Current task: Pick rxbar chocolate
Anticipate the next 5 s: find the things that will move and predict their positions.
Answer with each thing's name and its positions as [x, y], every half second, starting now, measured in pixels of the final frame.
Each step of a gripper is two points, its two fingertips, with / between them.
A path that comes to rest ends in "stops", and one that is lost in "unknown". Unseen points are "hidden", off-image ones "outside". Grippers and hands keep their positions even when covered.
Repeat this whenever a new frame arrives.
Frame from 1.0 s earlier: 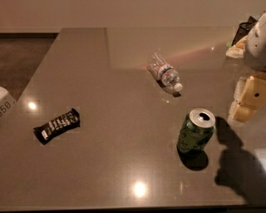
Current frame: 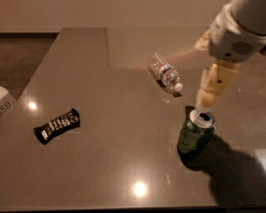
robot gripper: [201, 111]/[196, 47] [176, 108]/[170, 49] [151, 105]/[144, 52] [127, 106]/[119, 57] [106, 115]/[99, 66] [90, 123]/[83, 74] [83, 129]/[76, 81] [83, 132]/[77, 87] [80, 131]/[75, 97] [75, 128]/[72, 108] [74, 125]/[72, 113]

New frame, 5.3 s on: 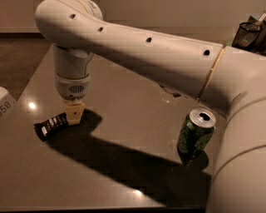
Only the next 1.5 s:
black RXBAR chocolate bar: [58, 124] [63, 106] [68, 88] [72, 76]
robot gripper: [73, 123]/[72, 116] [79, 106]/[76, 99] [84, 89]/[81, 81] [88, 78]/[84, 70]

